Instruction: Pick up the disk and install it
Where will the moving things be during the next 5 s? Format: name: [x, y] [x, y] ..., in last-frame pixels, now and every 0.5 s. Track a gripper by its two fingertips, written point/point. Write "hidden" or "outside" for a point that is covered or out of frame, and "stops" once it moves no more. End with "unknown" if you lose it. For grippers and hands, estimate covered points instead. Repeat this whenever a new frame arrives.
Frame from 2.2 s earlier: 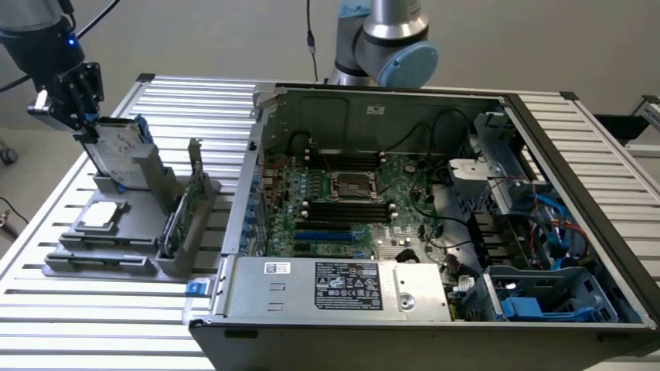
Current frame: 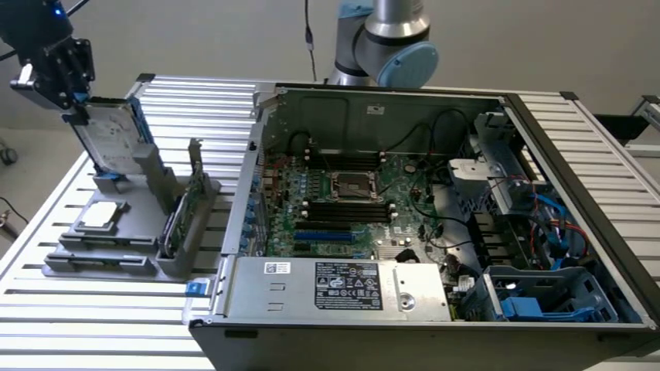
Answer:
hard disk in blue caddy: [114, 137] [110, 125] [106, 114] [108, 102] [113, 89] [123, 76] [133, 63] [143, 50] [153, 37] [171, 35] [188, 33]
gripper: [91, 117]/[84, 127] [86, 105]/[78, 114] [81, 92]/[73, 102] [81, 79]/[72, 88] [87, 65]/[79, 73] [95, 49]/[87, 58] [104, 33]/[95, 42] [113, 16]/[105, 24] outside/[116, 4] outside outside

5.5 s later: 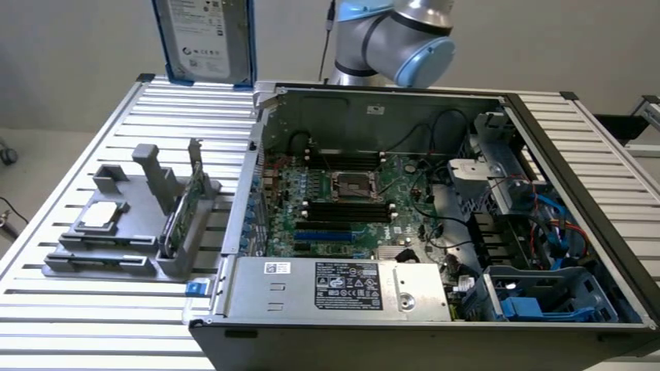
hard disk in blue caddy: [206, 31] [226, 34] [245, 37] [264, 40] [281, 43] [297, 47] [313, 52] [329, 56] [345, 60] [361, 65] [380, 70]
gripper: outside outside/[193, 1] outside/[214, 6] [239, 2]/[235, 10] [259, 6]/[256, 14] [276, 11]/[274, 20] [289, 17]/[287, 26] [301, 23]/[300, 33] [316, 30]/[316, 40] [332, 36]/[332, 47] [348, 43]/[349, 54]

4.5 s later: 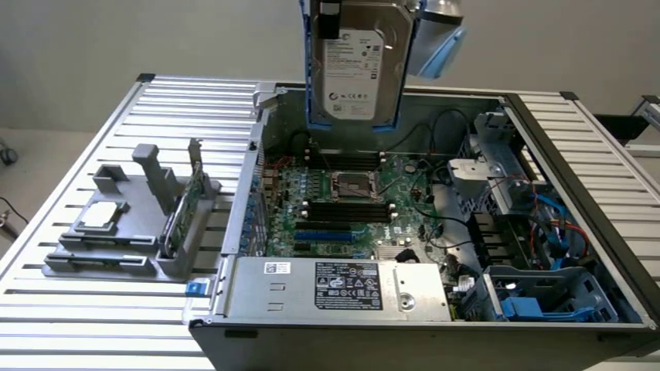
hard disk in blue caddy: [361, 65] [380, 70] [398, 76] [417, 81] [438, 89] [455, 97] [470, 105] [484, 114] [497, 124] [510, 136] [523, 148]
gripper: [332, 36]/[332, 47] [348, 43]/[349, 54] [369, 50]/[371, 61] [390, 57]/[393, 69] [409, 64]/[413, 76] [425, 71]/[430, 83] [439, 79]/[444, 92] [451, 88]/[458, 102] [463, 99]/[470, 114] [474, 110]/[481, 127] [485, 123]/[494, 141]

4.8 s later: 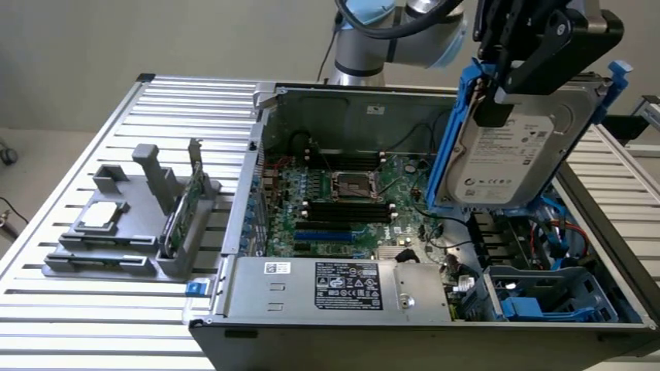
hard disk in blue caddy: [518, 142] [531, 157] [545, 172] [559, 185] [571, 197] [583, 209] [591, 220] [590, 225] [589, 230] [588, 233] [586, 235]
gripper: [480, 118]/[489, 136] [492, 131]/[501, 150] [505, 144]/[516, 165] [522, 156]/[534, 178] [540, 167]/[553, 191] [561, 179]/[575, 203] [578, 189]/[593, 213] [575, 196]/[590, 220] [574, 202]/[588, 226] stops

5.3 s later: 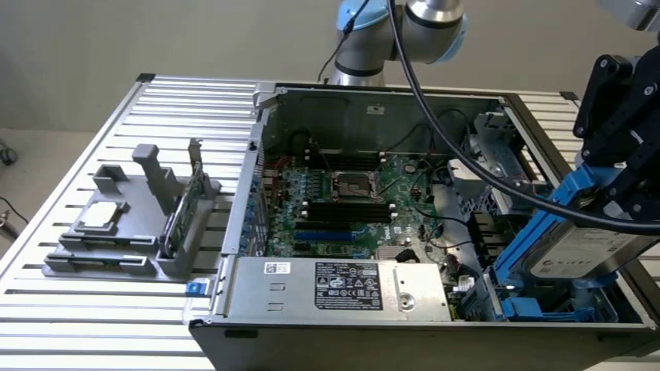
hard disk in blue caddy: [585, 237] [583, 239] [581, 241] [580, 243] [578, 245] [576, 247] [574, 250] [571, 252] [569, 254] [568, 256] [566, 259]
gripper: [571, 207]/[585, 231] [571, 210]/[585, 234] [570, 213]/[583, 237] [569, 215]/[582, 239] [567, 217]/[580, 241] [566, 219]/[579, 243] [564, 221]/[577, 245] [561, 223]/[574, 247] [559, 226]/[571, 250] [556, 229]/[568, 253] [554, 231]/[566, 255]

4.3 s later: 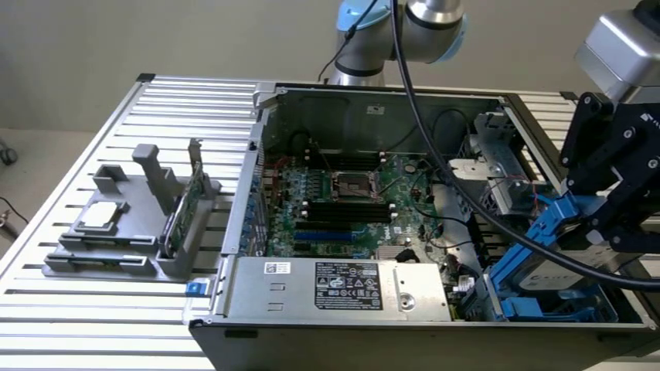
hard disk in blue caddy: [568, 256] [566, 258] [563, 263] [552, 277] [543, 290] [538, 296] stops
gripper: [557, 228]/[569, 252] [554, 231]/[567, 255] [553, 232]/[565, 256] [552, 233]/[564, 257] [549, 230]/[566, 262] [549, 231]/[566, 263] [547, 235]/[564, 267] [543, 241]/[560, 272] [546, 254]/[553, 267] [552, 262]/[554, 266] [554, 264]/[556, 268]

